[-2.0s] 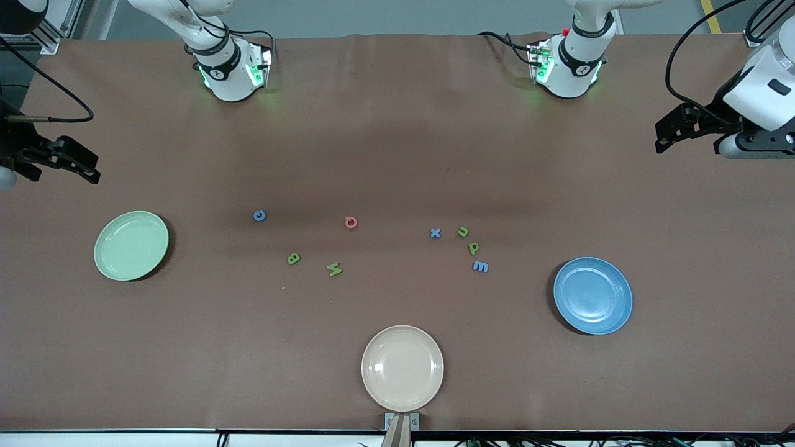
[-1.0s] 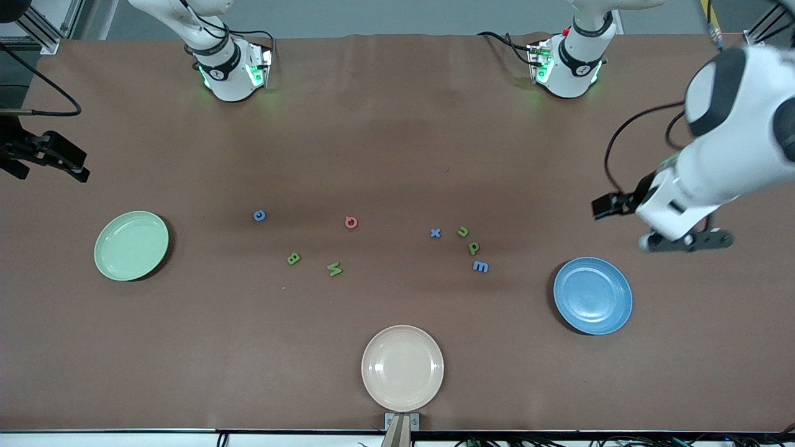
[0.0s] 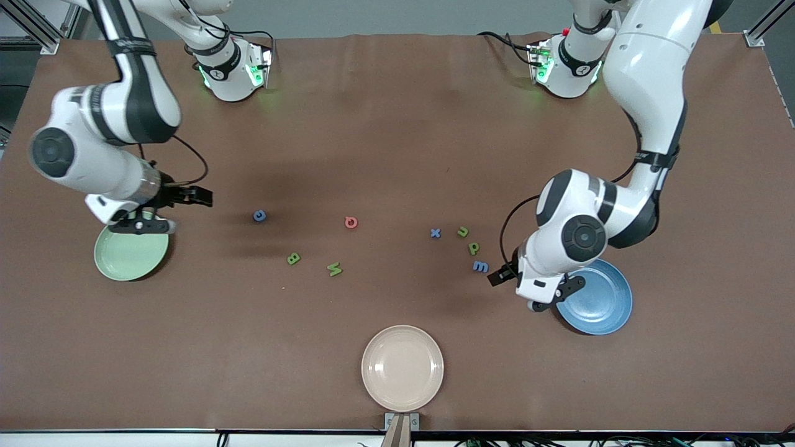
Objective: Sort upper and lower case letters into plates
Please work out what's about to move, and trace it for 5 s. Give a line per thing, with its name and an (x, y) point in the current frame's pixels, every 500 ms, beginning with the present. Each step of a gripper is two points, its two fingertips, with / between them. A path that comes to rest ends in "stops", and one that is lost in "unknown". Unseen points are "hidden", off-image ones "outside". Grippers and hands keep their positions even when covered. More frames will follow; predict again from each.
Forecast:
blue letter G: (260, 216) (260, 216) (260, 216) (260, 216) (260, 216) (260, 216) (249, 218) (210, 221) (149, 224) (129, 225) (138, 226)
blue letter m: (481, 266) (481, 266) hidden hidden hidden hidden hidden hidden hidden hidden (579, 289)
robot's left gripper: (497, 277)/(527, 260) (485, 286)/(509, 263) (483, 289)/(501, 262) (475, 277)/(489, 250) (477, 274)/(483, 261) (484, 281)/(488, 274) (553, 299)/(560, 292) (581, 292)/(591, 286) (553, 289)/(580, 273) (479, 255)/(505, 235) (458, 245)/(479, 233)
robot's right gripper: (174, 203)/(209, 203) (214, 210)/(246, 209) (235, 217)/(264, 218) (248, 215)/(271, 215) (250, 214)/(270, 215) (253, 215)/(266, 215) (253, 217)/(264, 217) (184, 217)/(196, 216) (110, 220)/(123, 218) (130, 227)/(141, 225) (128, 226)/(145, 223)

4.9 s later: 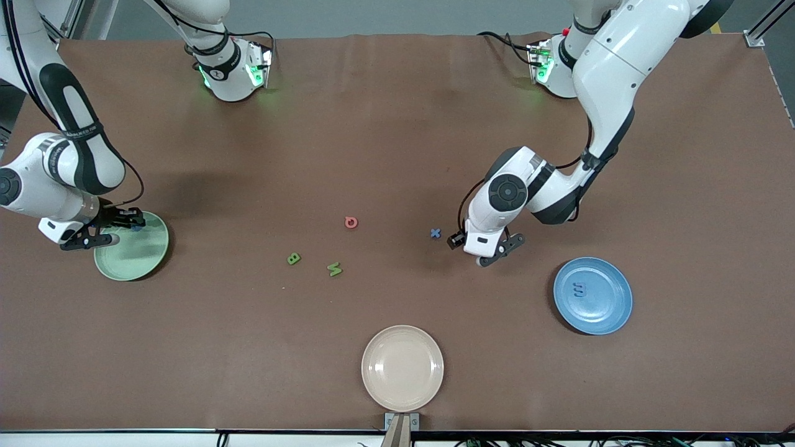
robot's left gripper: (456, 244)/(477, 231) (462, 246)/(480, 237) (466, 249)/(481, 242) (470, 251)/(478, 247) (522, 284)/(530, 279) (601, 295)/(610, 291) (570, 295)/(599, 284) (483, 262)/(511, 246) (460, 244)/(483, 223) (455, 240)/(473, 222) (453, 237)/(469, 221)
robot's right gripper: (130, 225)/(143, 223) (124, 231)/(155, 228) (190, 224)/(220, 236) (249, 230)/(270, 254) (280, 240)/(298, 262) (285, 246)/(299, 263) (288, 250)/(299, 262) (291, 253)/(297, 260) (268, 253)/(275, 260) (162, 233)/(172, 235) (131, 235)/(141, 235)

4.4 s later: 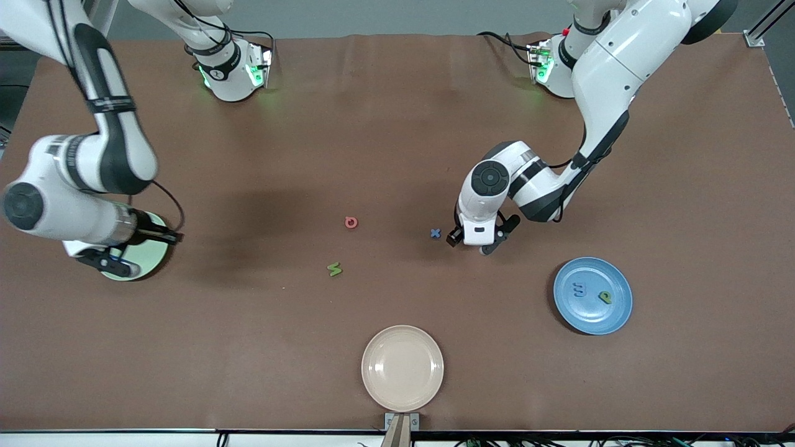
robot's left gripper: (456, 240)/(474, 221) (453, 237)/(469, 221) (458, 236)/(464, 230) (461, 250)/(467, 244) (483, 276)/(490, 270) (534, 294)/(543, 289) (566, 298)/(574, 294) (572, 300)/(582, 296) (541, 302)/(571, 289) (465, 267)/(494, 252) (426, 241)/(454, 229)
robot's right gripper: (172, 235)/(182, 238) (129, 235)/(139, 235) (145, 236)/(154, 236) (149, 235)/(158, 235) (136, 237)/(158, 236) (177, 221)/(209, 234) (284, 214)/(304, 242) (317, 240)/(333, 267) (322, 252)/(338, 278) (328, 257)/(340, 278) (332, 261)/(340, 277)

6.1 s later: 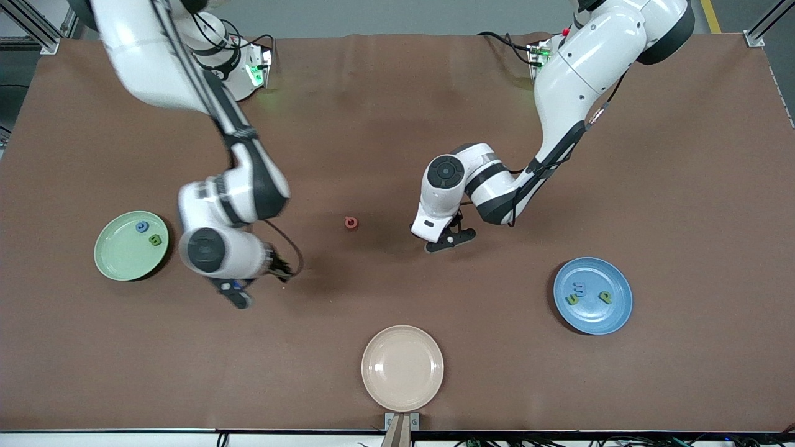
robot's left gripper: (426, 236)/(440, 231) (431, 242)/(440, 239) (484, 292)/(492, 287) (566, 313)/(576, 310) (584, 312)/(599, 308) (600, 318)/(636, 309) (637, 284)/(681, 274) (676, 232)/(727, 226) (676, 203)/(730, 200) (681, 177)/(734, 175) (677, 158)/(730, 157)
robot's right gripper: (275, 257)/(284, 265) (149, 241)/(161, 243) (113, 247)/(124, 246) (119, 248)/(130, 246) (109, 245)/(136, 241) (167, 221)/(203, 224) (274, 214)/(309, 207) (328, 215)/(359, 203) (337, 221)/(366, 208) (339, 224)/(362, 215) (343, 225)/(358, 218)

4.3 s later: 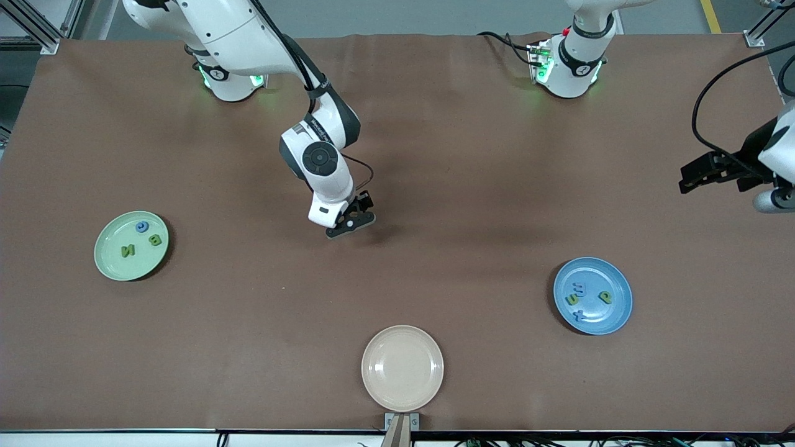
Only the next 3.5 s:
robot's left gripper: (682, 189)/(735, 188) (677, 164)/(730, 163) (681, 156)/(734, 155) (682, 154)/(735, 153) (673, 153)/(727, 152) (664, 151)/(718, 152) stops
robot's right gripper: (337, 224)/(364, 213) (342, 225)/(360, 217) (346, 224)/(357, 220) (298, 227)/(310, 222) (161, 234)/(175, 228) (131, 250)/(143, 244) (129, 254)/(141, 250) (125, 254)/(146, 247)

